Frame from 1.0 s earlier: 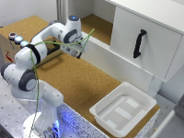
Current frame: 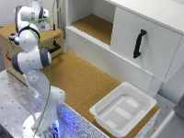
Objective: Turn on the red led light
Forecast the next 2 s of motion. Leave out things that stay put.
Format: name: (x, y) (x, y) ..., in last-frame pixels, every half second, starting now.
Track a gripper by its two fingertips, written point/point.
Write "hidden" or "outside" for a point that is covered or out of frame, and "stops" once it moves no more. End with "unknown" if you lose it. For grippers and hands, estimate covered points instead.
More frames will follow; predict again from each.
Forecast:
gripper: (43, 26)/(32, 26) (33, 23)/(23, 23) (25, 24)/(14, 26) (23, 26)/(12, 27) (19, 24)/(8, 25)

